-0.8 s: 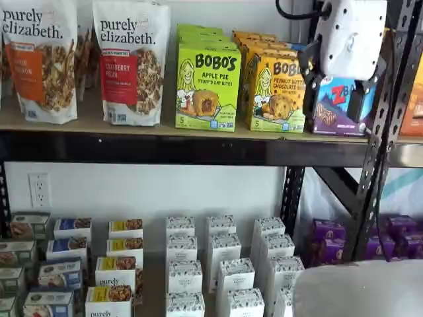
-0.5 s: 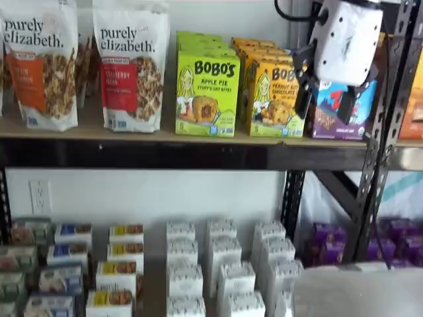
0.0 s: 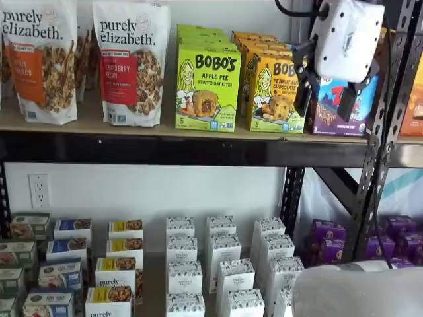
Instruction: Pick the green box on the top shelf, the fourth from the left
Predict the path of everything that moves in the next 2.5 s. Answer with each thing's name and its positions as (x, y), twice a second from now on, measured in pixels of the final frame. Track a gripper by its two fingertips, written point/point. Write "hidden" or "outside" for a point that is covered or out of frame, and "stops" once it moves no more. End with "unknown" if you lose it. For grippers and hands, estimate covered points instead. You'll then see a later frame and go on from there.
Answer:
white gripper with black fingers: (301, 116)/(344, 121) (289, 107)/(332, 113) (276, 98)/(318, 105) (259, 88)/(301, 94) (244, 78)/(286, 83) (237, 73)/(280, 78)

